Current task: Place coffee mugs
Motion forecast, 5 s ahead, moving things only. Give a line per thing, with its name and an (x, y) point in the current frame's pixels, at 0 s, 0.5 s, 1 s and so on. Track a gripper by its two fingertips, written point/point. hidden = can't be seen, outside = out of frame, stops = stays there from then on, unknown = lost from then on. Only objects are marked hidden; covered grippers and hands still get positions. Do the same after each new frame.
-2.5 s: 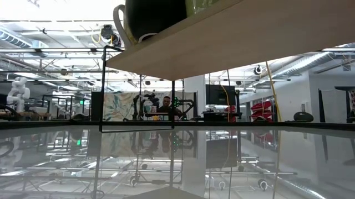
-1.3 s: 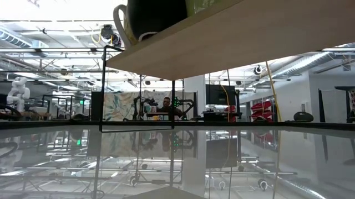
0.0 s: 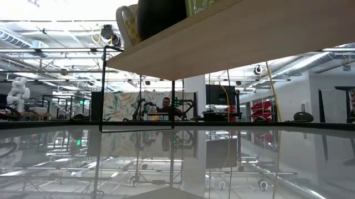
left gripper: outside outside outside outside (112, 8)/(90, 17) (120, 26)/(95, 39) (118, 40)/(94, 56) (111, 46)/(89, 65) (102, 48)/(81, 70) (92, 45)/(74, 70) (82, 42)/(67, 71)
right gripper: outside outside outside outside outside outside (285, 38)/(297, 55) (267, 42)/(280, 58) (267, 42)/(280, 59) (271, 42)/(283, 58) (274, 41)/(287, 57)

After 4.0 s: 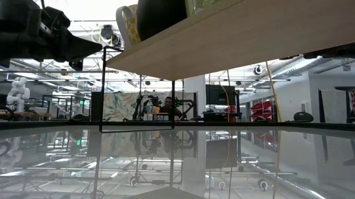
left gripper: (102, 48)/(81, 70) (92, 45)/(74, 70) (82, 42)/(67, 71) (81, 41)/(65, 70) (82, 41)/(64, 67) (83, 41)/(63, 65) (83, 41)/(63, 65) (81, 40)/(64, 64) (78, 38)/(64, 62) (78, 37)/(64, 59) (78, 36)/(65, 57)
right gripper: (267, 42)/(280, 59) (271, 42)/(283, 58) (274, 41)/(287, 57) (276, 41)/(288, 58) (277, 42)/(290, 58) (278, 43)/(291, 59) (278, 40)/(292, 56) (290, 36)/(303, 53) (280, 38)/(293, 54) (280, 41)/(292, 57) (280, 44)/(292, 60)

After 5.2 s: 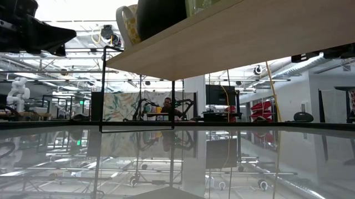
left gripper: (77, 34)/(65, 55) (79, 36)/(67, 56) (81, 39)/(68, 57) (82, 40)/(68, 60) (84, 42)/(68, 62) stops

